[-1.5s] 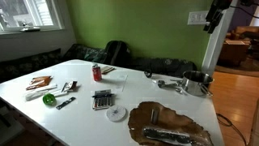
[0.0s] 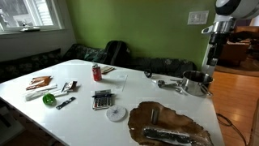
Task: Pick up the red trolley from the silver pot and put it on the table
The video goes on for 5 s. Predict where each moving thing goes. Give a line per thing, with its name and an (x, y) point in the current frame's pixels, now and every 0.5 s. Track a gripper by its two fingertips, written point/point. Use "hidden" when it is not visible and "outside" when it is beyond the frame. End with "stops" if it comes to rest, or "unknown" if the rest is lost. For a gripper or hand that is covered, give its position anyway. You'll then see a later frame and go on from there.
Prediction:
red toy trolley: hidden hidden hidden hidden hidden hidden hidden (194, 62) (186, 66) (173, 72) (163, 75)
gripper: (209, 66)/(213, 67) (202, 74)/(208, 77) (198, 74)/(204, 77) (194, 78)/(199, 81) (192, 84)/(195, 86) (193, 84)/(194, 84) (196, 66)/(196, 66) (193, 60)/(194, 60) (188, 63)/(189, 63) (166, 75)/(167, 75) (163, 75)/(163, 76)

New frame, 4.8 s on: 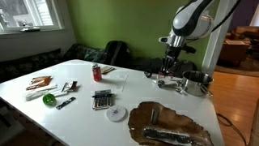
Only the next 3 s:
red toy trolley: (165, 75) (156, 77) (151, 77) (143, 85) (136, 95) (139, 97) (139, 97)
gripper: (165, 76)/(165, 76) (155, 78)/(155, 79) (150, 80)/(150, 81) (142, 85)/(142, 85) (135, 98)/(136, 98) (138, 99)/(139, 100) (131, 88)/(137, 95)

